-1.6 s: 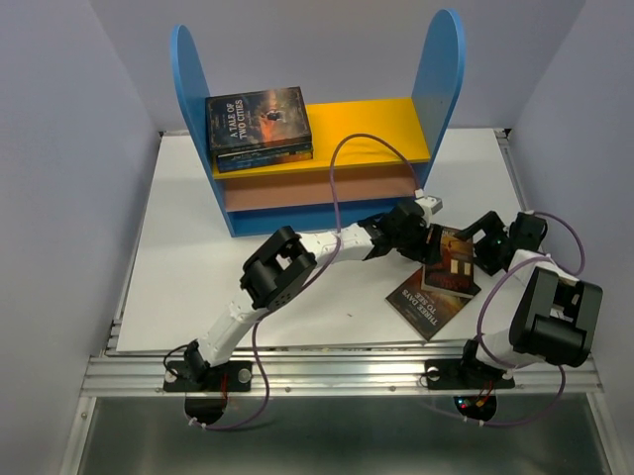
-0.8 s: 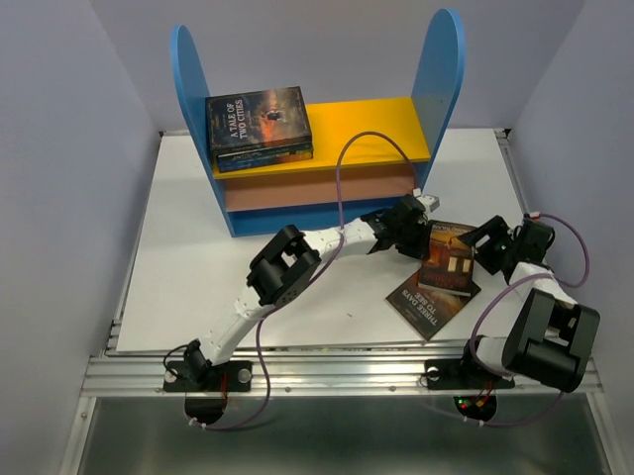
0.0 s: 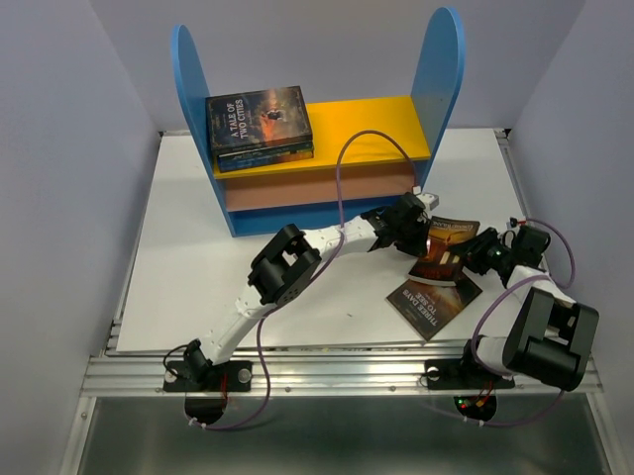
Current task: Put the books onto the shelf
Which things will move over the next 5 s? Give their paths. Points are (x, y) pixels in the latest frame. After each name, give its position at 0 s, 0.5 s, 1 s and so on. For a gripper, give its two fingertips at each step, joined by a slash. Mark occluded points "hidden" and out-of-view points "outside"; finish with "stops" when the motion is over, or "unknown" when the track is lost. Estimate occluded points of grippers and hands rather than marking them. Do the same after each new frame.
dark book with orange doorway cover: (444, 251) (451, 251) (459, 250) hidden hidden (453, 258) (445, 263) (433, 270) stops
robot's left gripper: (423, 254)/(427, 255) (416, 255)/(427, 261) (393, 235)/(420, 252) (440, 241)/(463, 269) (449, 254)/(465, 279) (453, 264)/(456, 268) (426, 272)/(428, 277) (411, 278)/(414, 283) (413, 257)/(431, 288) (432, 260)/(448, 289) (431, 269)/(433, 274)
robot's right gripper: (447, 246)/(449, 251) (450, 252)/(452, 254) (464, 243)/(466, 246) (465, 249)/(466, 253) (461, 249)/(463, 253) (461, 247)/(463, 251) (451, 253)/(454, 260) (458, 253)/(459, 254) (460, 249)/(462, 251) stops

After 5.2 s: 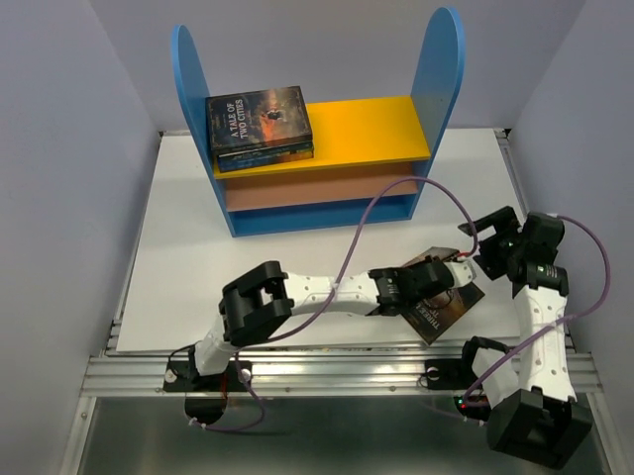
dark book with orange doorway cover: (429, 271) (383, 188) (334, 117) (287, 102) (288, 104) (282, 108) (271, 113) (265, 115) (263, 115) stops
robot's left gripper: (416, 268)/(418, 273) (388, 192)/(390, 197) (336, 121)/(336, 127) (288, 103)/(287, 108) (289, 104)/(290, 109) (280, 111)/(282, 117) (268, 117)/(269, 122) (263, 118)/(264, 128) (261, 110)/(266, 133) (255, 108)/(261, 134) (258, 99)/(267, 139)
robot's right gripper: (459, 226)/(473, 255) (467, 222)/(482, 251) (465, 229)/(483, 257) (470, 228)/(488, 257) (471, 230)/(489, 259) (472, 230)/(490, 260) (473, 231)/(491, 260) (473, 231)/(491, 261) stops

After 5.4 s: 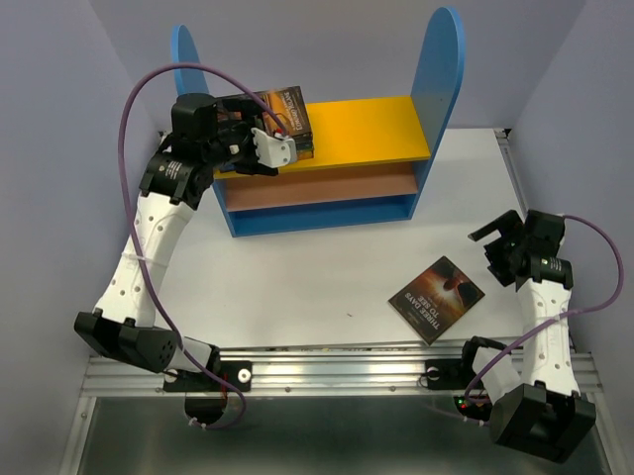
Three Days to See book: (436, 300) (436, 300) (436, 300) (436, 300) (436, 300) (432, 299) (413, 293) (395, 287) (380, 283) stops
robot's left gripper: (260, 106)/(267, 147) (254, 100)/(265, 141) (251, 99)/(263, 140) (250, 100)/(267, 144) (304, 102)/(336, 137) (358, 221)/(388, 237) (345, 244)/(375, 256) (363, 270)/(384, 280) (374, 274)/(385, 279) (357, 265)/(369, 270) (361, 263)/(363, 264)
robot's right gripper: (472, 235)/(491, 265) (470, 240)/(489, 270) (470, 240)/(489, 269) (468, 240)/(487, 269) (466, 259)/(486, 288) (459, 281)/(475, 312) (454, 279)/(467, 310) (423, 267)/(437, 295) (400, 261)/(412, 289) (402, 262)/(413, 290) (396, 260)/(408, 286)

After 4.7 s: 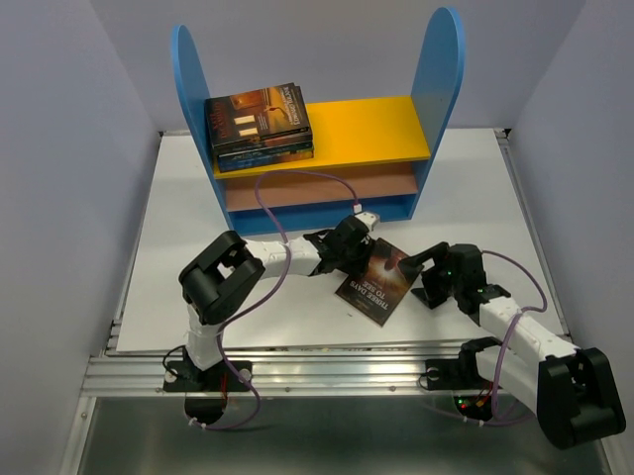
Three Days to See book: (378, 281) (380, 277) (382, 272) (378, 264) (377, 262) (376, 263) (375, 263) (374, 262) (373, 261) (372, 233) (372, 182)
robot's left gripper: (355, 265)/(367, 270) (363, 262)/(363, 262) (362, 260)/(362, 260) (361, 257)/(361, 257) (365, 258)/(365, 258) (368, 261)/(368, 261) (350, 252)/(378, 262) (368, 274)/(394, 296) (364, 275)/(376, 284) (366, 276)/(367, 277) (348, 250)/(350, 252)
robot's right gripper: (402, 263)/(413, 291) (396, 259)/(409, 283) (401, 259)/(409, 272) (399, 249)/(403, 256) (379, 252)/(385, 256) (386, 263)/(387, 263) (390, 258)/(392, 259) (385, 254)/(386, 255) (383, 254)/(385, 256) (375, 244)/(394, 262) (425, 210)/(448, 237)

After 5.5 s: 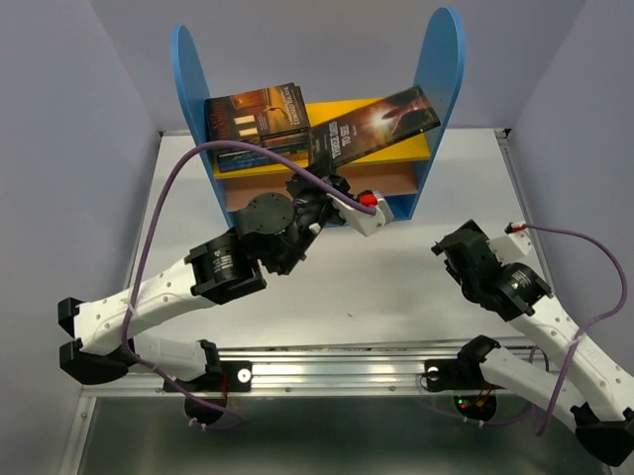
Three Days to See book: (372, 128) (316, 107) (274, 97) (262, 103) (262, 108) stops
robot's left gripper: (332, 156)/(333, 159) (280, 103)/(280, 106) (253, 109)/(254, 112) (236, 118)/(236, 121) (234, 121)/(237, 140) (230, 114)/(239, 153) (237, 112)/(250, 154) (245, 71)/(287, 111) (279, 157)/(310, 164) (272, 159)/(306, 158) (254, 151)/(290, 146)
robot's right gripper: (443, 243)/(468, 271) (436, 248)/(461, 275) (427, 248)/(453, 275) (426, 248)/(451, 274) (422, 246)/(448, 272) (419, 246)/(445, 271) (397, 244)/(428, 262) (355, 222)/(388, 223) (337, 146)/(377, 145) (338, 114)/(378, 112) (323, 114)/(360, 106)

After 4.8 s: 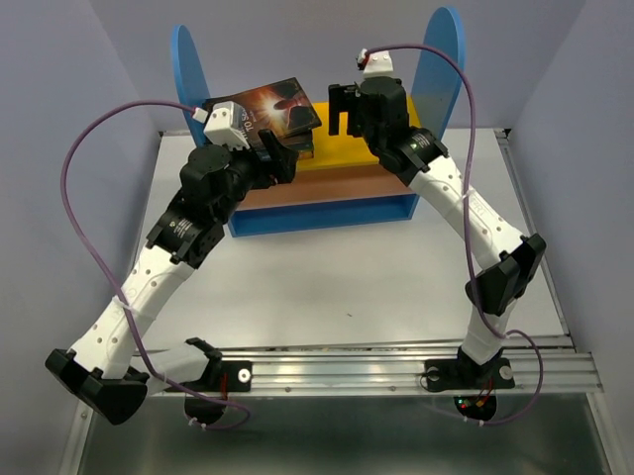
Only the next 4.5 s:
robot's left gripper: (261, 154)/(297, 151) (249, 152)/(285, 146) (238, 149)/(276, 141) (231, 148)/(269, 139) (241, 148)/(278, 143) (276, 164)/(310, 170) (282, 143)/(317, 152) (267, 138)/(302, 146) (252, 145)/(289, 152) (246, 155)/(282, 157)
robot's right gripper: (335, 111)/(374, 107) (316, 118)/(352, 108) (311, 121)/(346, 109) (310, 119)/(344, 107) (332, 114)/(371, 106) (353, 114)/(393, 109) (358, 119)/(399, 115) (365, 121)/(406, 117) (354, 124)/(394, 118) (322, 146)/(355, 133)

